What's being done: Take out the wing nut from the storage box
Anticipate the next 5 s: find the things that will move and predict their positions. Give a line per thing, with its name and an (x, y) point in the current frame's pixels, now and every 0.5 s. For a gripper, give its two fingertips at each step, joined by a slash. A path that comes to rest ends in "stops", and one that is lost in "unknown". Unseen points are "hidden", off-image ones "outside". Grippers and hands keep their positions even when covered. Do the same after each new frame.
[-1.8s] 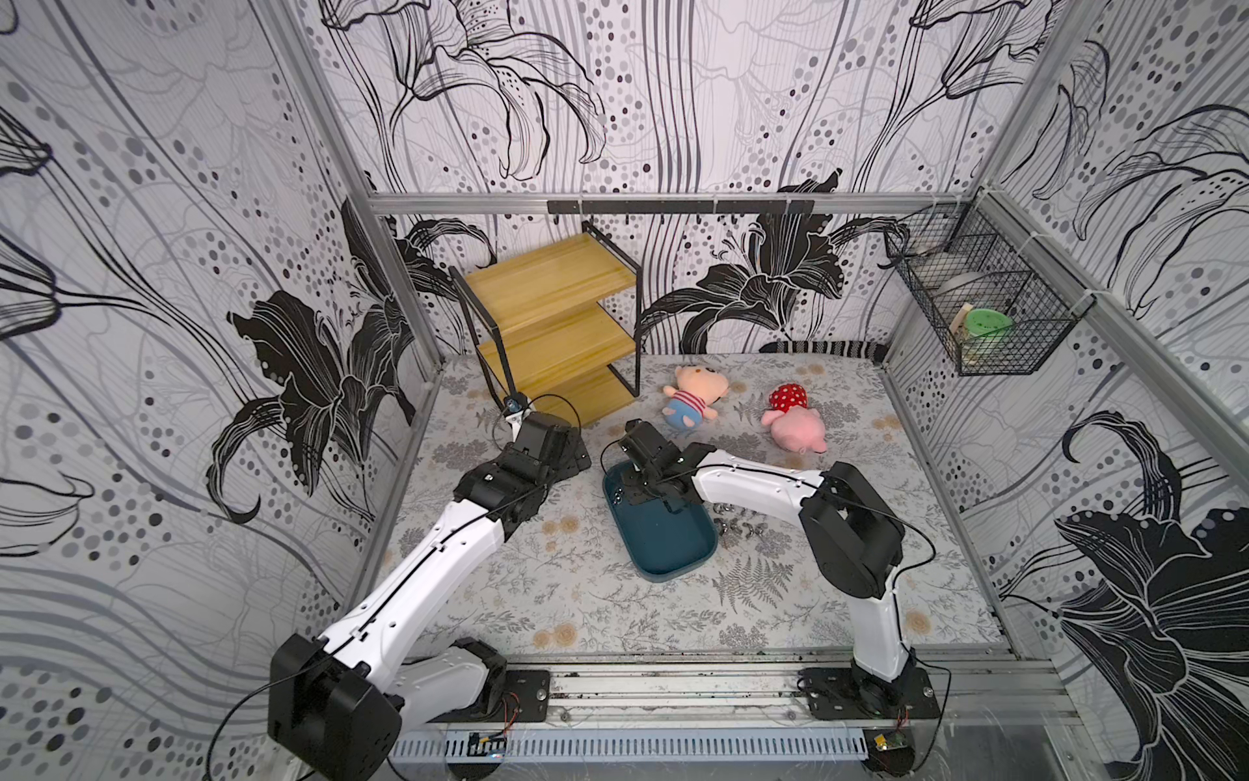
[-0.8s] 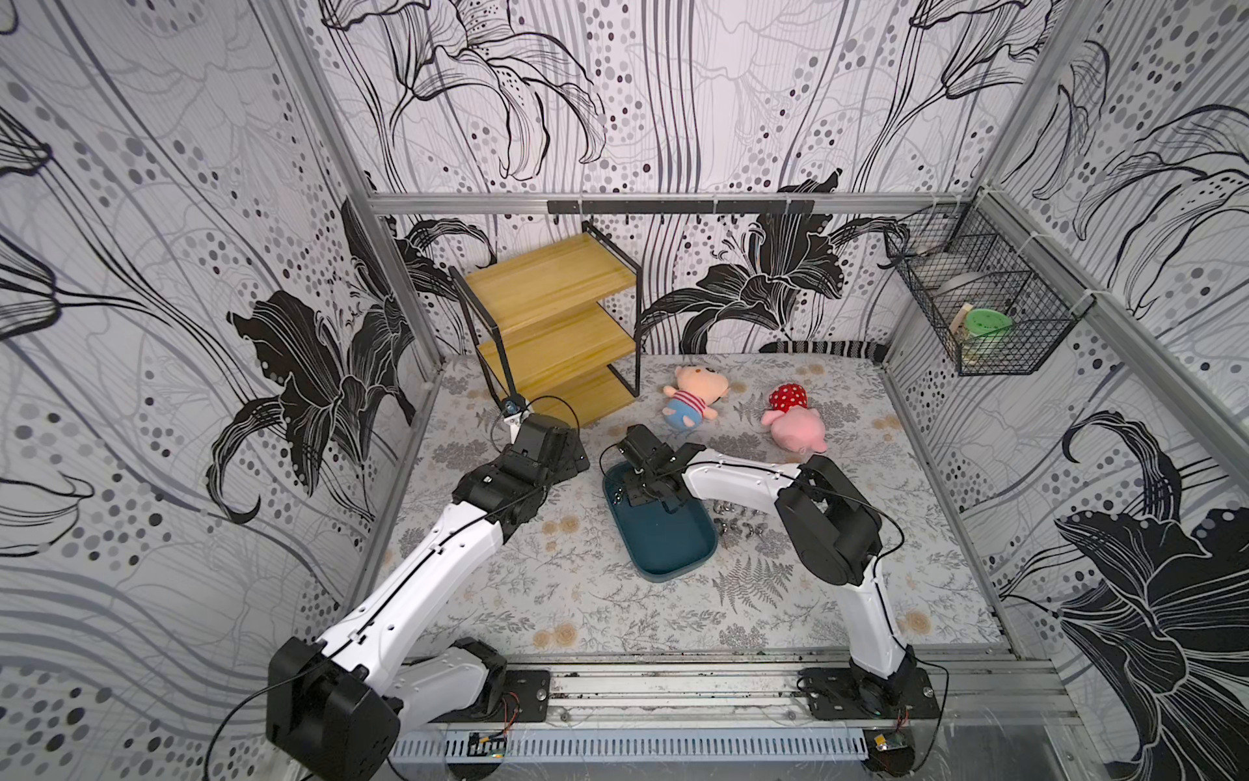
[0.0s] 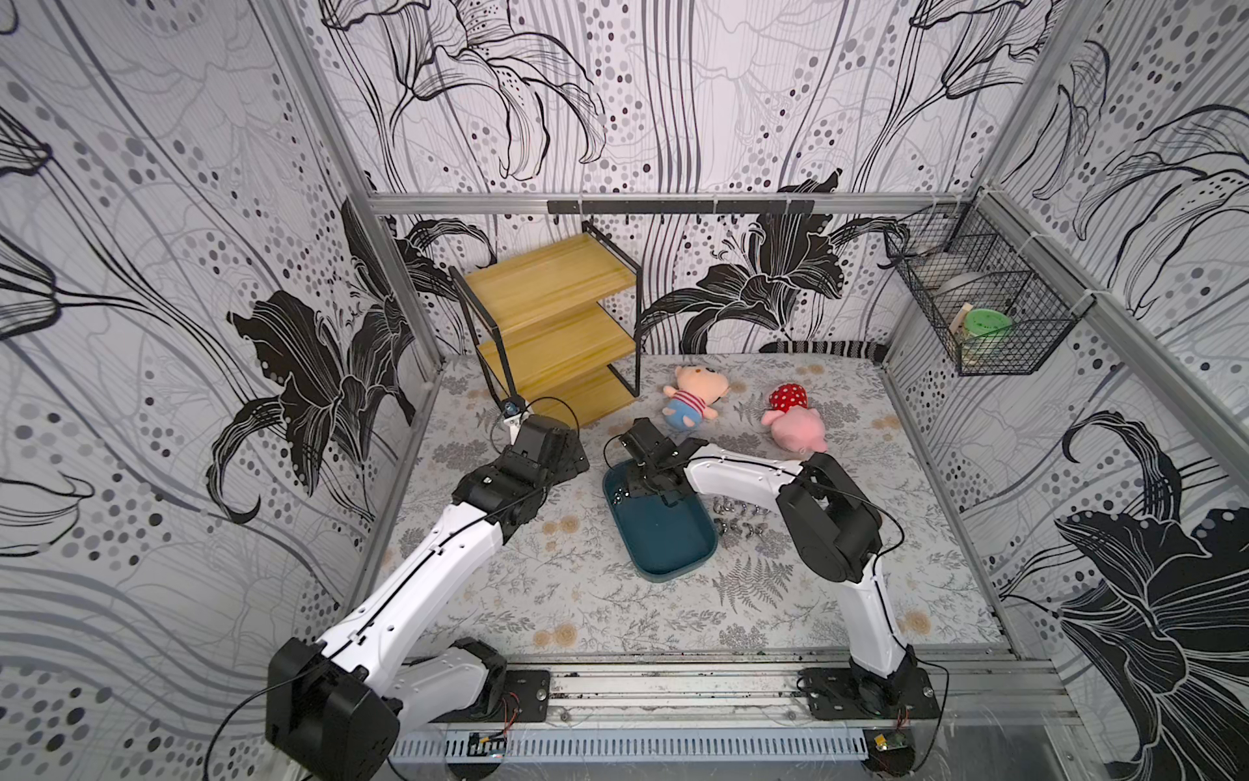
robot's right gripper: (636, 481)/(644, 480) (637, 483)/(644, 483) (637, 481)/(640, 481) (639, 473)/(642, 473) (670, 462)/(673, 462) (747, 483)/(750, 483) (768, 516)/(771, 516) (771, 531)/(774, 531) (768, 531)/(771, 531) (766, 528)/(773, 529) (766, 519)/(776, 521)

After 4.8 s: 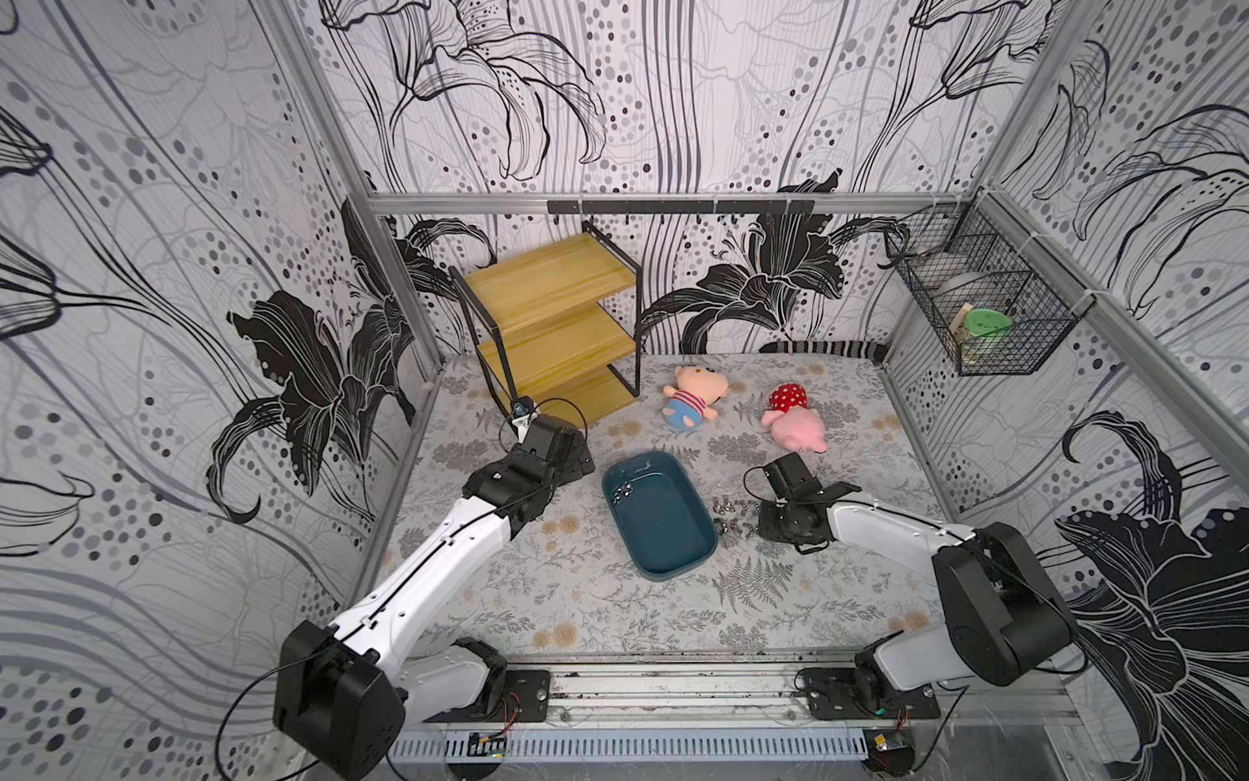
robot's right gripper: (767, 529)/(777, 531) (758, 497)/(769, 499) (689, 481)/(700, 480) (642, 490)/(653, 487) (627, 487)/(637, 485) (625, 492)/(634, 490) (624, 491)/(631, 489) (628, 493)/(635, 492) (632, 491)/(635, 490) (634, 478)/(636, 477) (663, 488)/(666, 488)

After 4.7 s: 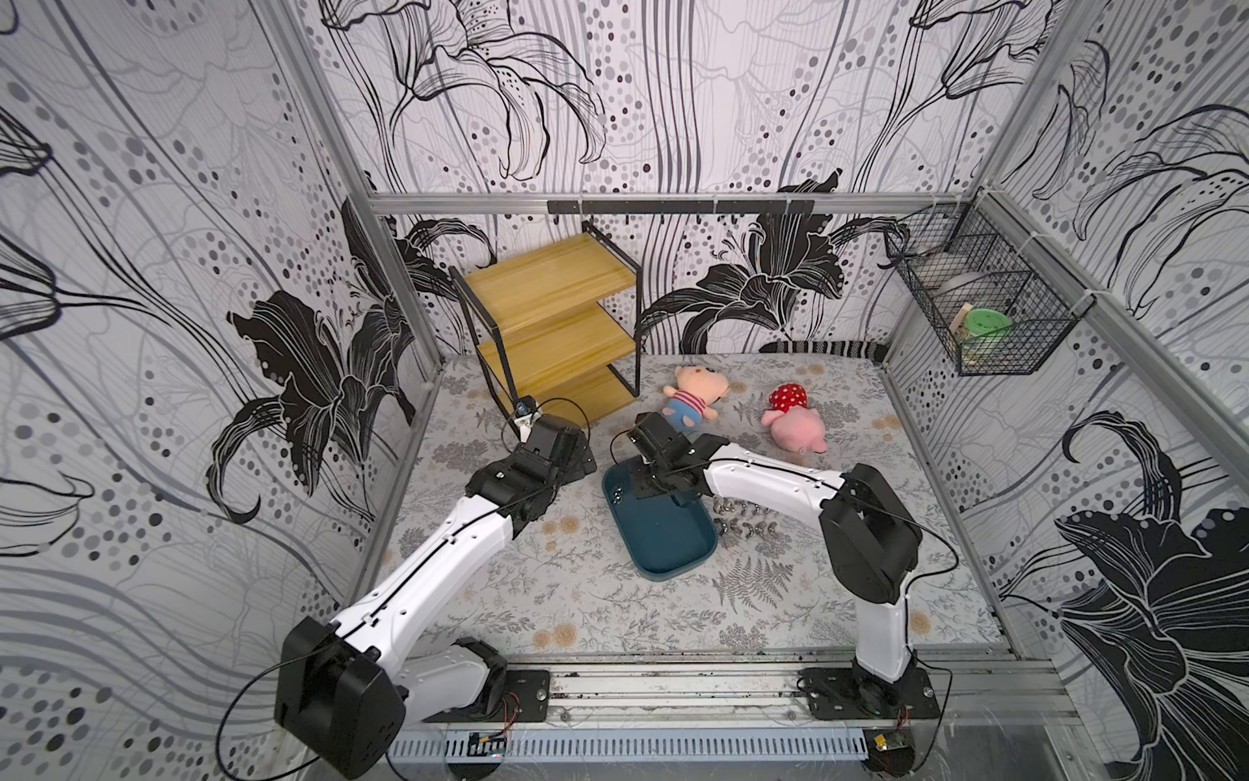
robot's right gripper: (640, 480)/(644, 479) (688, 490)/(691, 490) (759, 500)/(763, 500) (780, 516)/(783, 517) (780, 529)/(784, 530) (780, 531)/(783, 532) (778, 531)/(784, 532) (779, 526)/(790, 528) (742, 479)/(754, 479) (655, 480)/(667, 477) (623, 486)/(634, 484)

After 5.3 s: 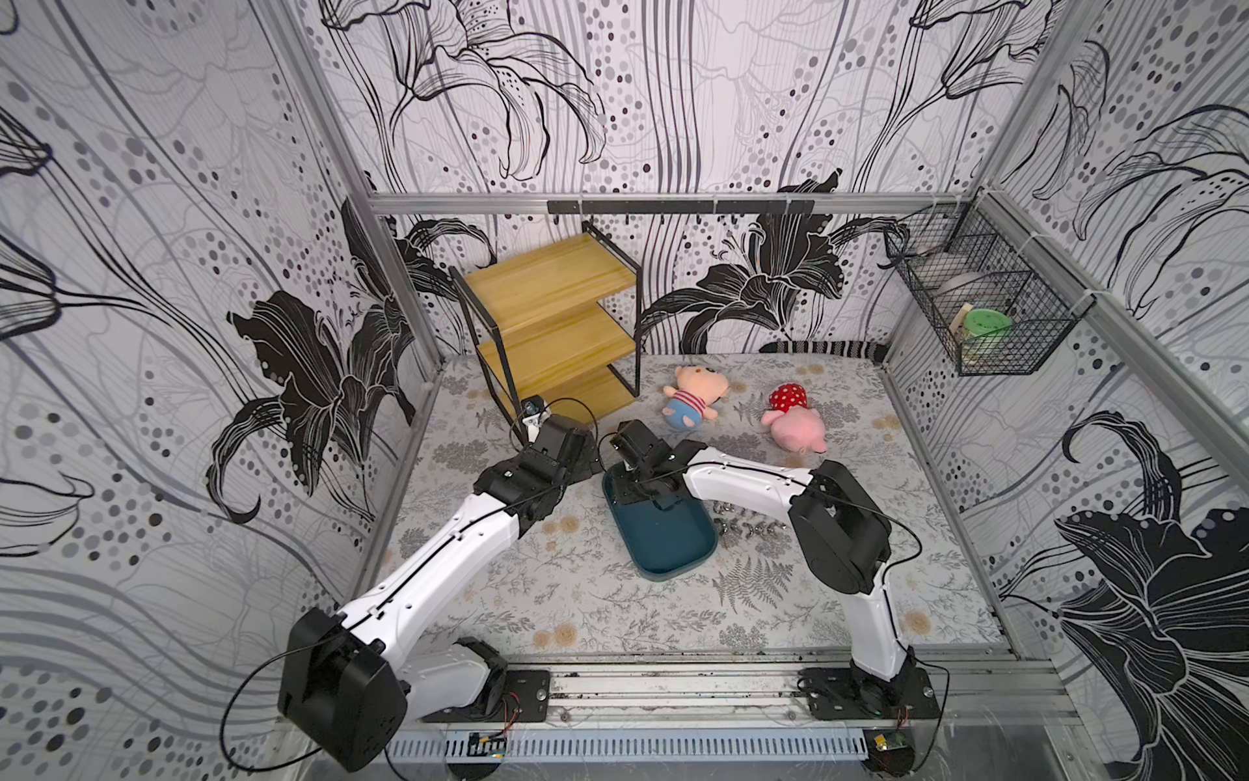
robot's right gripper: (618, 489)/(629, 487) (617, 497)/(627, 496) (619, 494)/(623, 493) (624, 488)/(626, 488) (628, 479)/(630, 479) (672, 468)/(675, 468) (754, 476)/(756, 477) (789, 487)/(792, 487) (788, 494)/(790, 494) stops

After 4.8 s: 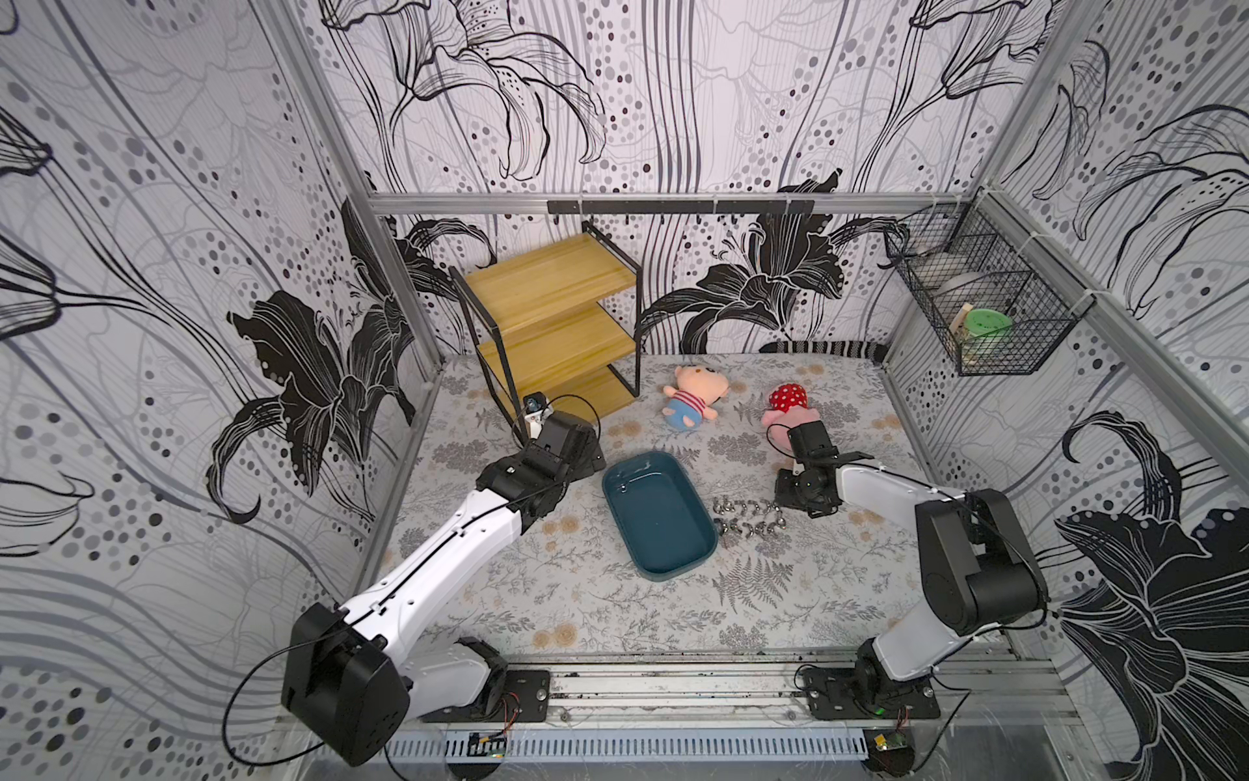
robot's right gripper: (785, 498)/(791, 499) (784, 484)/(793, 486) (704, 457)/(713, 457) (647, 478)/(657, 477) (634, 480)/(645, 480) (627, 476)/(639, 477) stops

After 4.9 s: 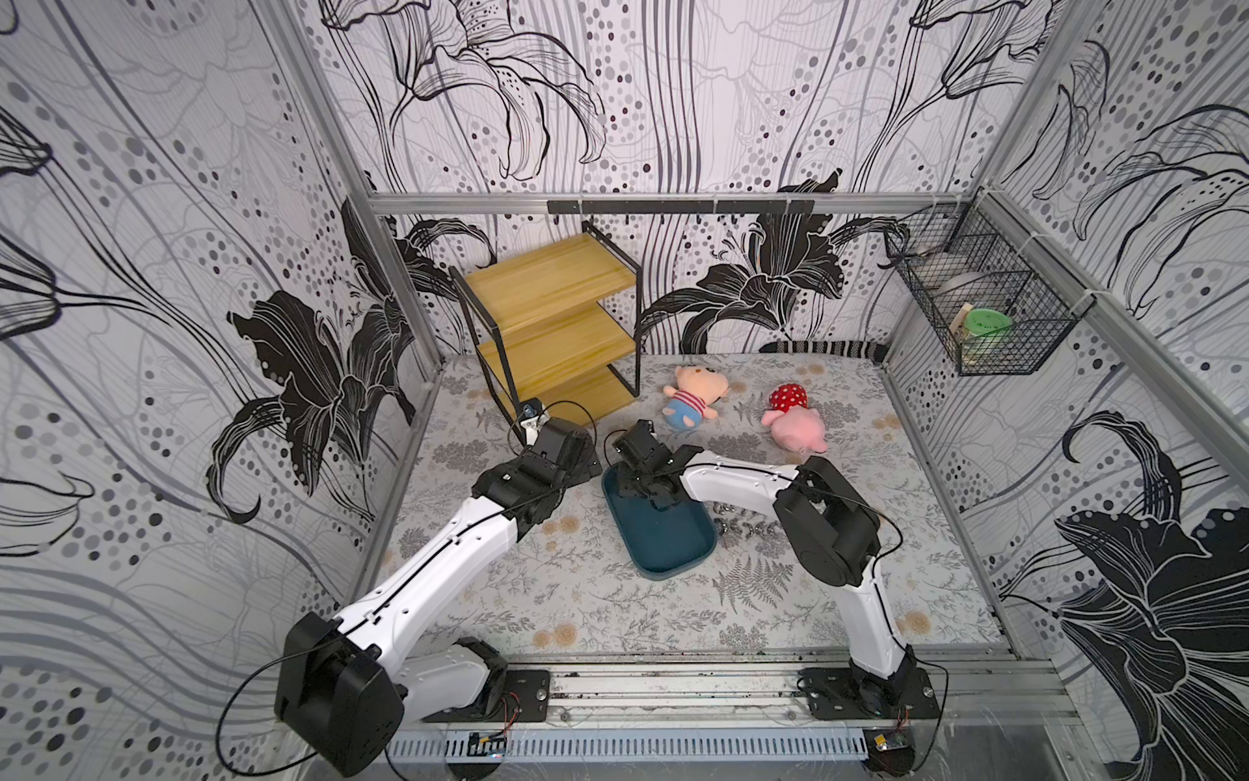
robot's right gripper: (630, 481)/(633, 481) (638, 468)/(641, 468) (695, 464)/(698, 464) (764, 487)/(767, 488) (793, 510)/(795, 510) (793, 521)/(796, 521) (791, 520)/(793, 521) (790, 515)/(792, 516) (788, 514)/(793, 516) (785, 508)/(797, 511) (784, 472)/(813, 478)

